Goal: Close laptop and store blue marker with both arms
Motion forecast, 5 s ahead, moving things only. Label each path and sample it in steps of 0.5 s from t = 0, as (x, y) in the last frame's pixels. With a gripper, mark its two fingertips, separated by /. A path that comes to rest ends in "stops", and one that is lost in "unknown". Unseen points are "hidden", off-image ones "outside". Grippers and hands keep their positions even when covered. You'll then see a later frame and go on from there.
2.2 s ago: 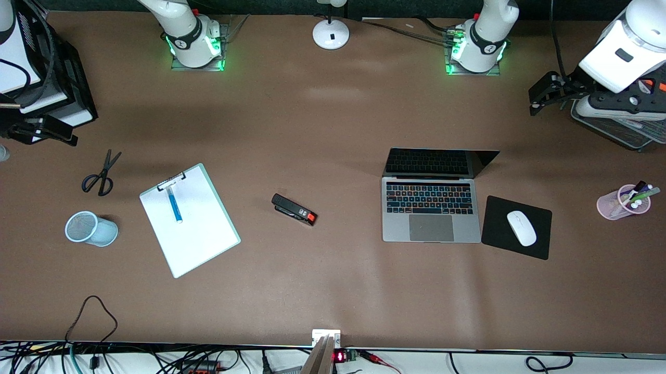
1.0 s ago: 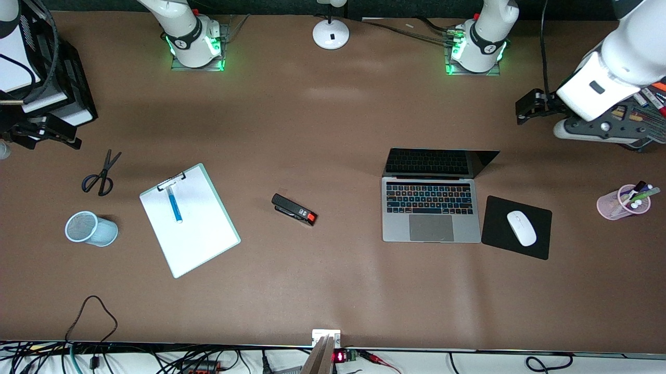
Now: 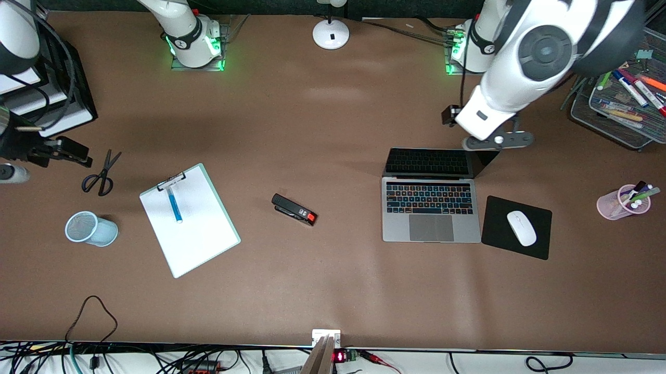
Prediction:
silver laptop: (433, 195) (433, 195) (433, 195) (433, 195) (433, 196) (432, 202) (431, 207) stops
robot's left gripper: (451, 123)/(488, 120) (445, 127)/(479, 124) (442, 134)/(475, 131) (438, 144)/(469, 141) (435, 149)/(466, 146) (430, 158)/(460, 156) (425, 174)/(455, 172) (421, 192)/(449, 189) (415, 205)/(442, 202) (415, 216)/(440, 213) (415, 219)/(440, 215)
robot's right gripper: (49, 164)/(89, 164) (91, 174)/(128, 171) (113, 186)/(148, 183) (122, 199)/(155, 192) (135, 208)/(165, 201) (149, 218)/(177, 209) (156, 225)/(183, 216) (162, 223)/(183, 215) (169, 221)/(182, 216) (174, 219)/(180, 217) (172, 223)/(177, 221)

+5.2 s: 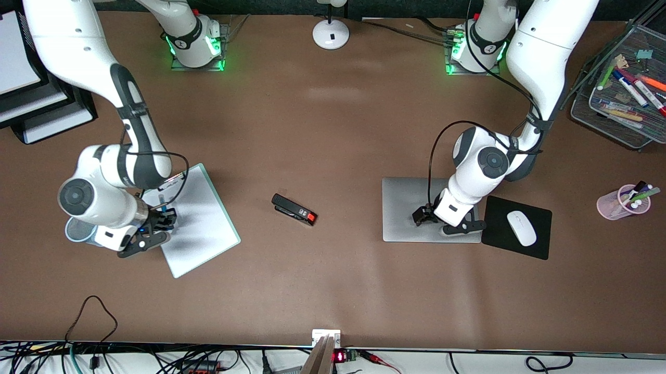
blue marker: (164, 208) (113, 219) (86, 222) (80, 213) (77, 202) (75, 193) (80, 193) (83, 195) (77, 206) (73, 216) (80, 222)
robot's left gripper: (417, 224)/(443, 220) (428, 229)/(454, 224) (443, 226)/(471, 222) (467, 213)/(499, 213) (488, 194)/(524, 195) (517, 171)/(557, 171) (528, 145)/(570, 144) (533, 123)/(578, 122) (541, 116)/(586, 117) (543, 105)/(587, 107) (550, 97)/(597, 98)
robot's right gripper: (165, 229)/(170, 226) (135, 232)/(141, 229) (97, 233)/(103, 230) (75, 239)/(81, 234) (56, 235)/(61, 229) (79, 190)/(81, 183) (94, 184)/(95, 177) (84, 196)/(85, 189) (77, 206)/(78, 200) (71, 215)/(73, 209) (80, 222)/(82, 216)

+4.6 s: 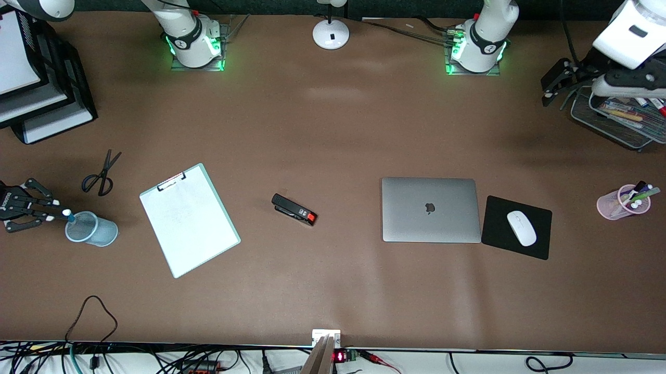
blue marker: (72, 218) (81, 223) (87, 227) (93, 229) stops
robot's left gripper: (545, 102)/(590, 104) (551, 97)/(597, 99) (554, 97)/(602, 99) (556, 97)/(604, 99) (553, 94)/(601, 97) (549, 96)/(596, 98) (548, 99)/(594, 101) (549, 102)/(595, 104) (549, 102)/(595, 104) (553, 92)/(600, 94) (553, 92)/(600, 94)
robot's right gripper: (71, 217)/(73, 211) (81, 222)/(83, 217) (86, 227)/(88, 221) (94, 228)/(96, 222) (69, 234)/(79, 212) (37, 225)/(53, 191) (58, 217)/(78, 183) (85, 207)/(112, 184) (74, 162)/(113, 153) (19, 128)/(61, 127) (20, 105)/(61, 106)

